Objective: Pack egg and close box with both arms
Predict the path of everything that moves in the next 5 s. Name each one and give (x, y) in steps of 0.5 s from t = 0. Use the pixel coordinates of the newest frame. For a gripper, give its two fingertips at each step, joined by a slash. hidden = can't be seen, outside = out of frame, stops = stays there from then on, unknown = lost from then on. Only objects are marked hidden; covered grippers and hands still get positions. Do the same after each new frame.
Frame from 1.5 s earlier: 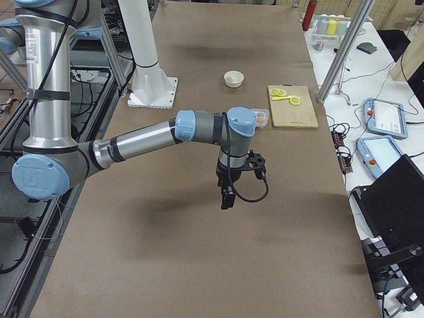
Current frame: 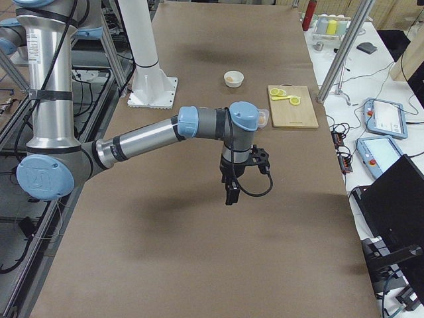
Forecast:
robot's left gripper: outside outside outside/(251, 0) (257, 10)/(254, 14) (258, 22)/(254, 26) (258, 35)/(252, 40) (256, 45)/(248, 48) (252, 56)/(244, 59) (249, 63)/(240, 66) (246, 68)/(238, 70) (244, 69)/(236, 72)

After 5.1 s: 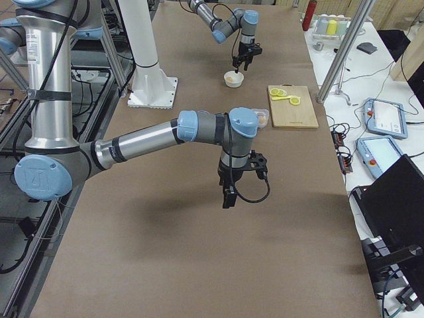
robot's left gripper: (244, 69)/(235, 72) (241, 71)/(232, 74) (237, 73)/(228, 76) (235, 73)/(226, 76) (234, 75)/(224, 78) (233, 75)/(224, 78) (233, 75)/(224, 77) (236, 73)/(226, 76) stops

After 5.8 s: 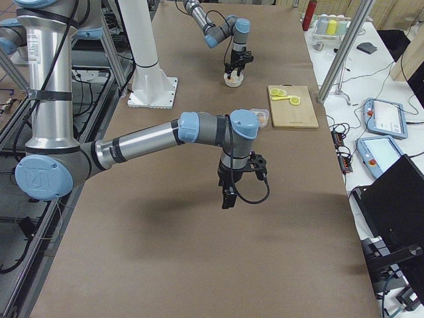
brown egg: (231, 79) (232, 79) (233, 79) (234, 79) (235, 77) (235, 75) (236, 73) (240, 73) (248, 78) (254, 84) (259, 90)
robot's left gripper: (237, 75)/(228, 77) (236, 75)/(227, 78) (235, 76)/(227, 79) (235, 77)/(228, 79) (234, 78)/(229, 80) (234, 77)/(229, 79) (235, 73)/(230, 74) (239, 72)/(234, 73) (247, 78)/(242, 80) (257, 84)/(252, 87) (260, 88)/(256, 91)

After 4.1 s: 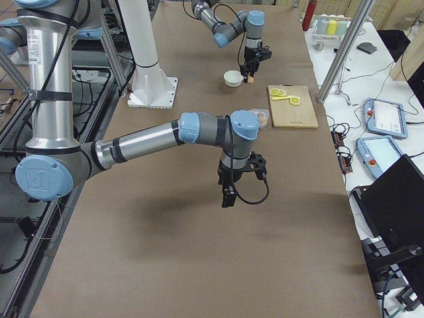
brown egg: (250, 80) (256, 86) (260, 91) (253, 99) (251, 102) (250, 106) (252, 107) (256, 106) (256, 106) (255, 107) (255, 110)
robot's left gripper: (250, 79)/(245, 82) (259, 85)/(254, 88) (259, 90)/(255, 94) (253, 98)/(248, 102) (247, 103)/(242, 107) (247, 106)/(241, 110) (253, 105)/(248, 109) stops

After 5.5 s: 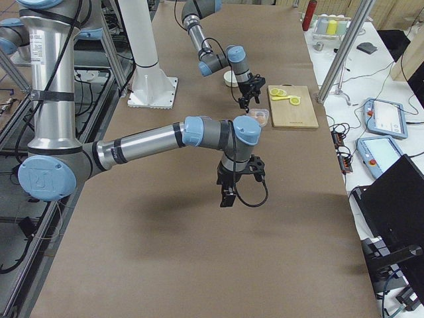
robot's left gripper: (257, 102)/(249, 112) (258, 93)/(249, 103) (253, 74)/(245, 82) (247, 43)/(239, 50) (245, 19)/(238, 27) (245, 2)/(238, 8) outside/(236, 2) outside outside outside outside
robot's right gripper: (219, 185)/(223, 206) (219, 185)/(223, 206) (219, 184)/(223, 205) (219, 180)/(223, 201) (220, 177)/(224, 197) (221, 171)/(226, 190) (227, 155)/(233, 172) (237, 147)/(240, 156) (240, 143)/(242, 151) (248, 136)/(249, 142) (259, 139)/(259, 141)

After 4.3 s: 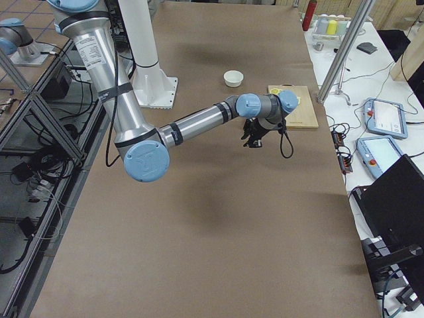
robot's right gripper: (243, 141)/(245, 147) (255, 135)/(256, 138) (258, 141)/(258, 143) (254, 138)/(254, 139) (253, 128)/(253, 130) (253, 120)/(253, 122) (254, 112)/(255, 114) (263, 103)/(264, 113) (275, 109)/(277, 127) (279, 126)/(284, 145) (274, 155)/(280, 174)

